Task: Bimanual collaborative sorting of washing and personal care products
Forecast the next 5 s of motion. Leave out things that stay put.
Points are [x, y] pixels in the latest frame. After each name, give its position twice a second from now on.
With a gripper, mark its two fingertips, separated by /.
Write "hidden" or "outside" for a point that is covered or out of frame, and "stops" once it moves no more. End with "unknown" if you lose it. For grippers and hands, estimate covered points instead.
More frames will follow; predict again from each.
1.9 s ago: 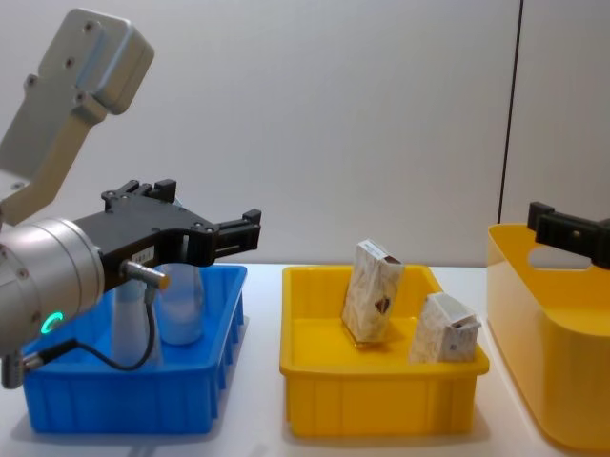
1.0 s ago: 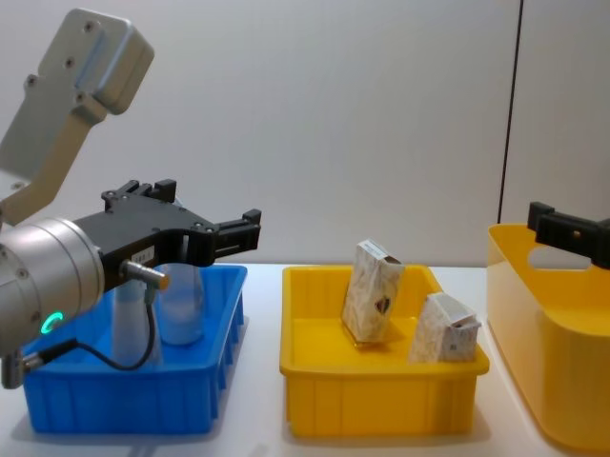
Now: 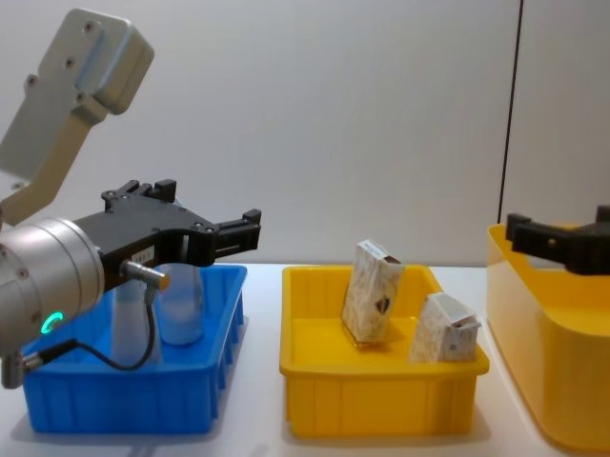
white marbled soap box: [442, 344] [442, 344] [442, 344] [442, 344] [442, 344] [442, 344] [441, 343] [431, 339] [420, 335] [412, 324] [413, 281]
right gripper: [513, 227]/[602, 217] [469, 246]/[559, 238] [444, 270]/[530, 264] [421, 290]/[503, 284] [404, 305]/[482, 297] [389, 316]/[465, 306] [377, 323]/[451, 311] [379, 319]/[439, 310] [385, 314]/[428, 308] [389, 302]/[422, 298] [393, 258]/[427, 255]

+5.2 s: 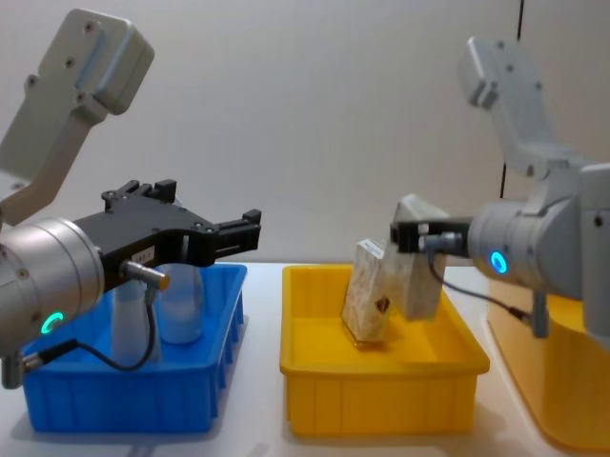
white marbled soap box: [415, 257] [472, 178] [567, 185] hidden [587, 326] hidden hidden hidden hidden hidden hidden
left gripper: [169, 189]/[254, 222] [169, 189]/[254, 222] [169, 189]/[254, 222] [169, 189]/[254, 222] [169, 189]/[254, 222] [169, 189]/[254, 222] [167, 189]/[252, 222] [150, 192]/[237, 224] [100, 208]/[190, 236] [73, 240]/[163, 261] [84, 256]/[169, 273]
right gripper: [396, 234]/[430, 231] [453, 154]/[487, 151] [558, 157]/[575, 155] outside outside [603, 214]/[608, 211] [581, 178]/[608, 176] [566, 162]/[608, 160] [562, 157]/[608, 155] stops

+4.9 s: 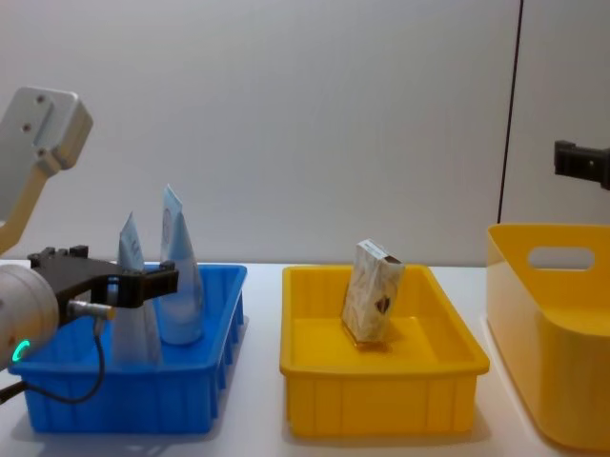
light blue cleanser tube: [134, 304] [137, 303] [140, 303] [142, 300] [143, 295] [149, 251] [169, 190] [220, 150] [289, 126] [360, 118] [377, 116]
left gripper: [81, 254]/[169, 272] [97, 261]/[172, 278] [112, 268]/[175, 284] [127, 272]/[173, 285] [142, 275]/[166, 282] [151, 227]/[171, 233] [168, 166]/[189, 171] [221, 126]/[241, 132] [291, 102]/[311, 107] [363, 94]/[383, 98] [381, 93]/[401, 96]
right gripper: [559, 154]/[608, 152] [559, 154]/[608, 152] [559, 154]/[608, 152] [559, 154]/[608, 152] [559, 154]/[608, 152] [559, 154]/[608, 152] [559, 154]/[608, 152] [559, 154]/[608, 152] [559, 154]/[608, 152] [551, 157]/[606, 153] [516, 169]/[583, 153]

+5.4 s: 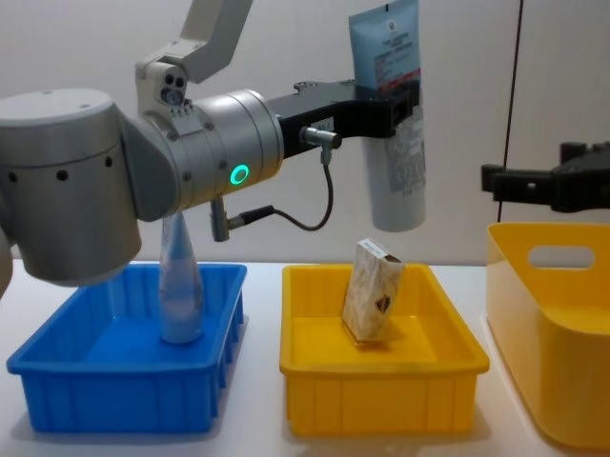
light blue cleanser tube: [391, 115] [393, 115] [394, 115] [394, 115] [393, 115] [393, 114] [394, 114] [409, 113] [459, 112] [526, 114] hidden
left gripper: [395, 91]/[415, 94] [397, 90]/[417, 93] [397, 90]/[417, 93] [397, 90]/[417, 93] [397, 90]/[417, 93] [397, 90]/[417, 93] [389, 87]/[428, 93] [375, 84]/[439, 94] [362, 81]/[445, 96] stops
right gripper: [487, 178]/[565, 154] [435, 198]/[504, 165] [401, 206]/[465, 168] [376, 208]/[436, 168] [360, 204]/[416, 167] [362, 191]/[403, 163] [367, 182]/[397, 162] [386, 171]/[410, 157] [439, 160]/[465, 149] [509, 156]/[538, 148] outside

